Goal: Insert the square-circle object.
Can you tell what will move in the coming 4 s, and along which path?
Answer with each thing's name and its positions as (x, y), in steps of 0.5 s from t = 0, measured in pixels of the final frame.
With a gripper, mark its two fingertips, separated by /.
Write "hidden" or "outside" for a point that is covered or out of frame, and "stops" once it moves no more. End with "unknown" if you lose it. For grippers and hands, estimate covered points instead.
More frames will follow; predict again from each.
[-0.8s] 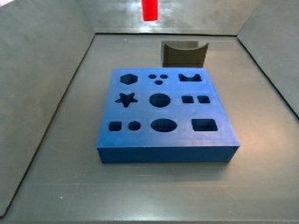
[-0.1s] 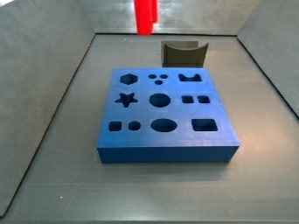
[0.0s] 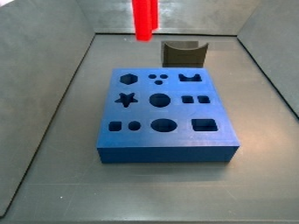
red square-circle peg: (145, 12) (142, 27) (141, 47) (137, 51) (134, 55) (126, 74) (119, 93) (116, 106) (116, 116)
gripper: outside (153, 14)/(133, 10) (147, 42)/(135, 34) (136, 51)/(132, 41) (129, 54)/(134, 43) (114, 81)/(121, 66) (113, 103)/(117, 88) (118, 106)/(121, 91) (119, 120)/(121, 104)

